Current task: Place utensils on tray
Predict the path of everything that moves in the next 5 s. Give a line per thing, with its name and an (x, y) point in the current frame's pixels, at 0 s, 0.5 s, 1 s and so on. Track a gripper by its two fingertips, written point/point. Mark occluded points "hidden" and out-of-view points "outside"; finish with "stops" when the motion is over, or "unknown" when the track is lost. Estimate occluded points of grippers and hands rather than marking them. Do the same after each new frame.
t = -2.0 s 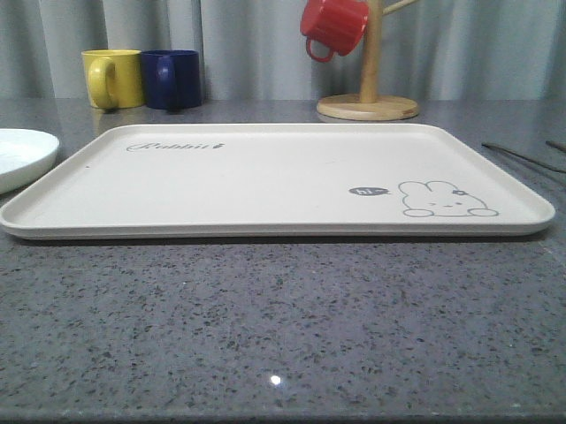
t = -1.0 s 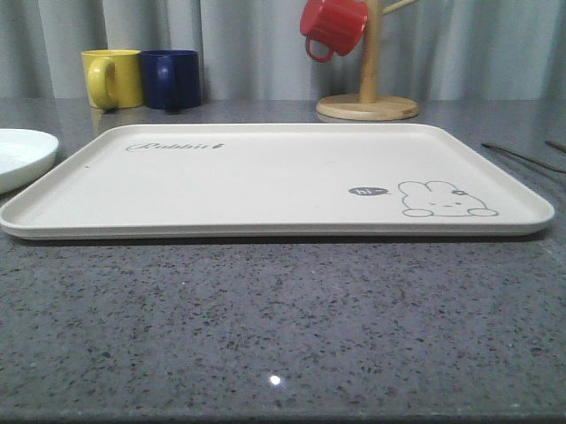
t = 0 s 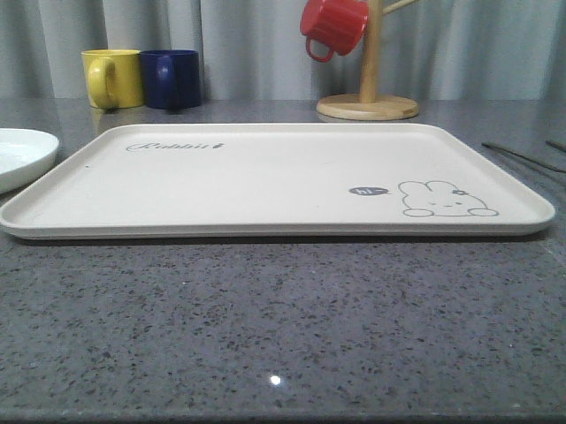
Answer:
white round plate: (0, 163) (0, 163) (0, 163) (0, 163) (0, 158) (0, 83) (62, 60) (147, 122) (179, 157) (184, 164) (184, 164)
robot's left gripper: outside outside outside outside outside outside outside (97, 66)/(99, 66) (115, 100)/(116, 100) (103, 104)/(128, 97) (55, 9)/outside

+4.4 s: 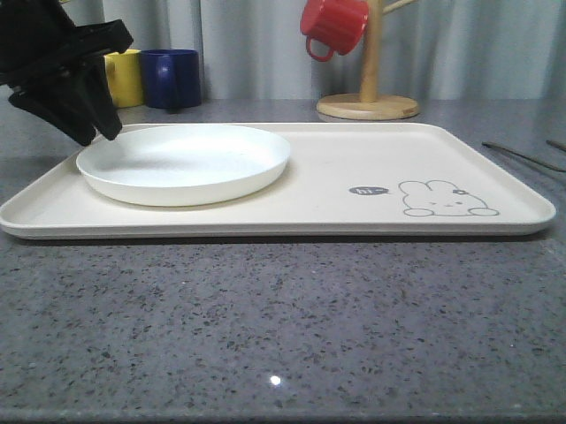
metal fork: (550, 168) (550, 168) (550, 168) (550, 168) (550, 168) (550, 168) (550, 168) (550, 168) (550, 168) (532, 135) (513, 102)
robot's left gripper: (107, 103)/(124, 98) (77, 38)/(107, 29) outside outside outside outside outside stops
robot's right gripper: outside outside outside outside outside outside outside outside (540, 161)/outside (544, 175)/outside (545, 127)/(551, 127)

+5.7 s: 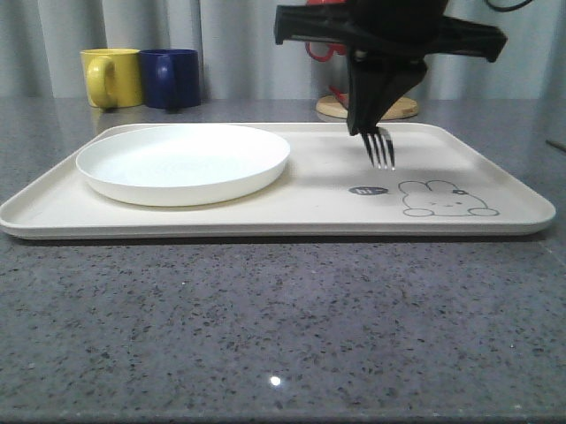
metal fork: (363, 126) (341, 170) stops
pair of metal chopsticks: (564, 171) (564, 171) (564, 171) (564, 171) (564, 171) (564, 171) (564, 171) (519, 172) (460, 173) (402, 175) (390, 175)
robot's right gripper: (353, 120)/(359, 120) (334, 164)/(339, 164) (315, 161)/(349, 162) (409, 65)/(450, 65) outside outside outside (561, 114)/outside (391, 127)/(402, 128) (374, 162)/(391, 163) (380, 134)/(423, 135)

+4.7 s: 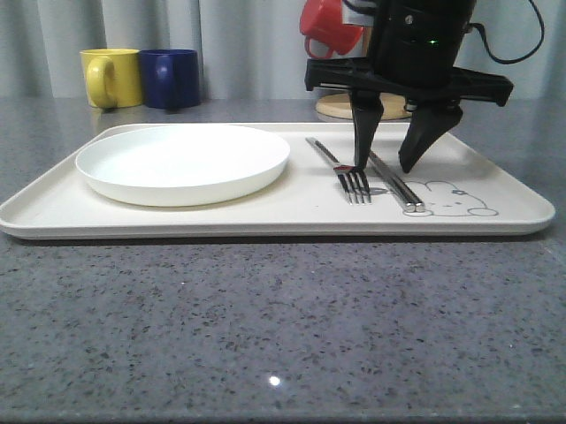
metal spoon: hidden hidden hidden hidden hidden hidden (519, 76) (457, 150) (443, 171) stops
robot's right gripper: (360, 160)/(398, 163) (452, 103)/(498, 101) outside outside outside outside (511, 65)/(517, 65) (430, 142)/(436, 142) (420, 164)/(438, 164) (421, 113)/(455, 112) outside

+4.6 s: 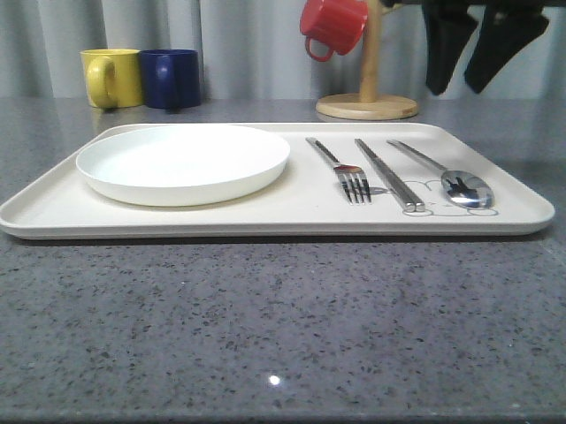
robot's right gripper: (433, 81)/(468, 80) outside outside outside outside outside outside outside stops

